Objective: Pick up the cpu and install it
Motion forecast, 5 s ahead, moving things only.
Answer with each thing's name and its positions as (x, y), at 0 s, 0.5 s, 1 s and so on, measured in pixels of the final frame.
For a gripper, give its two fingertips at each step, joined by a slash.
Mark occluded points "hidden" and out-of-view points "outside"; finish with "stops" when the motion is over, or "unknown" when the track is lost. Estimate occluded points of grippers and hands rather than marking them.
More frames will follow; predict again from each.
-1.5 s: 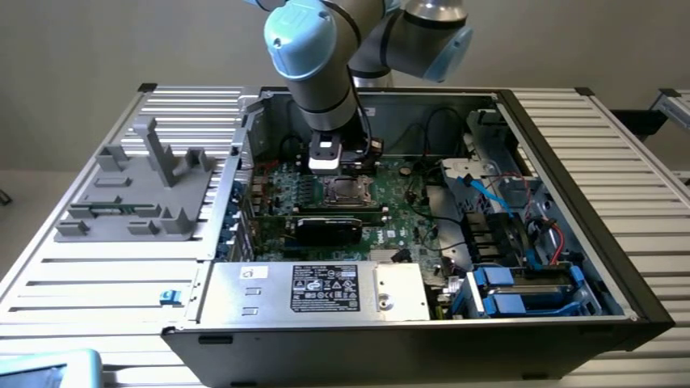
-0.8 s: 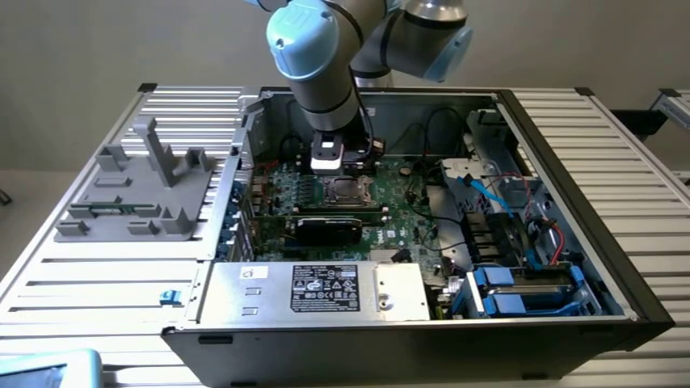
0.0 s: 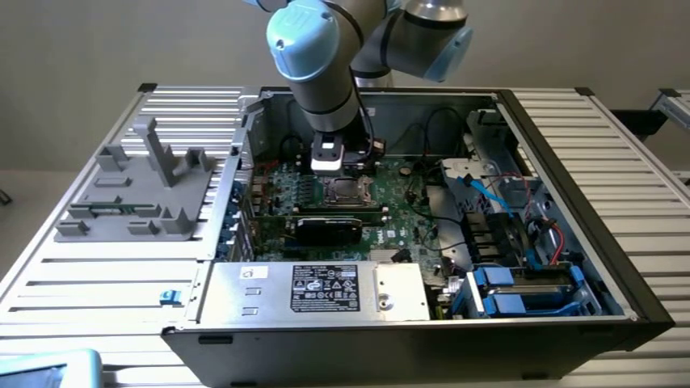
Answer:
gripper: (356, 173)/(356, 173) (355, 173)/(356, 173) (354, 173)/(355, 173) (354, 173)/(355, 173) (355, 172)/(355, 172) (355, 172)/(355, 172) (355, 171)/(356, 171) (355, 163)/(356, 163) (355, 157)/(356, 157) (351, 156)/(352, 156) (346, 159)/(347, 159)

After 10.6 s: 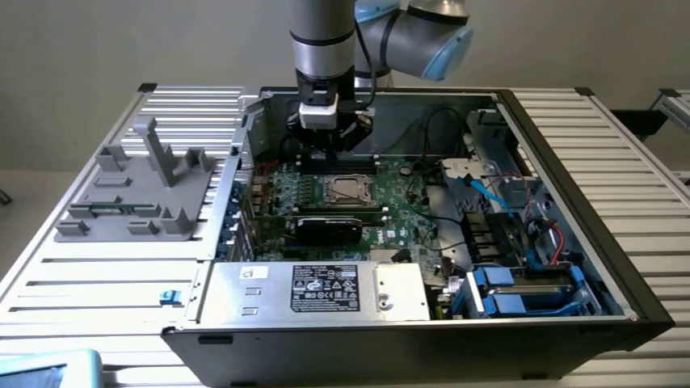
gripper: (332, 166)/(332, 166) (331, 171)/(332, 171) (331, 177)/(332, 177) (330, 181)/(331, 181) (329, 179)/(330, 179) (329, 178)/(330, 178) (329, 180)/(330, 180) stops

